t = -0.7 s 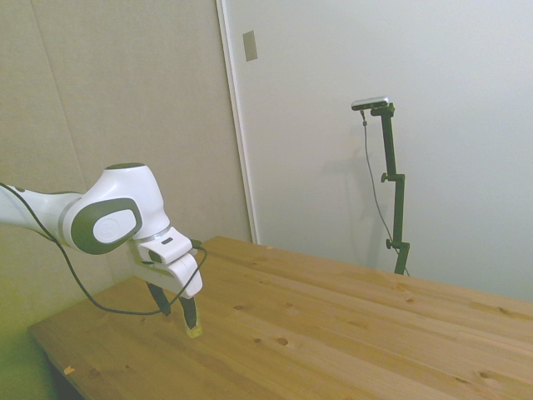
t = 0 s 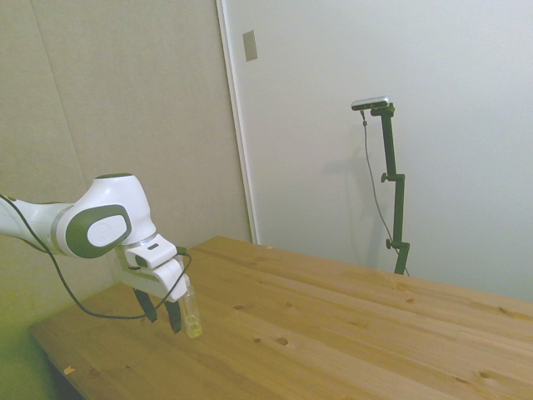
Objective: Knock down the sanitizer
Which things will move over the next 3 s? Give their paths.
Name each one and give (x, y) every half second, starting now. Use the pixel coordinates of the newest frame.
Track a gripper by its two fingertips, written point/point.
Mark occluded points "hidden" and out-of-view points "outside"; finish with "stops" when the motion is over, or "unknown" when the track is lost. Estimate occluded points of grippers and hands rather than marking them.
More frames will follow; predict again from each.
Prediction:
clear sanitizer pump bottle: (189, 306) (189, 306) (189, 306) (194, 304) (220, 311) (239, 318) (239, 318)
robot gripper: (153, 322)/(177, 333) (159, 316)/(177, 324) (165, 315)/(173, 319) (177, 309)/(181, 311) (195, 303)/(199, 305) (214, 300)/(217, 302) (224, 298)/(227, 300)

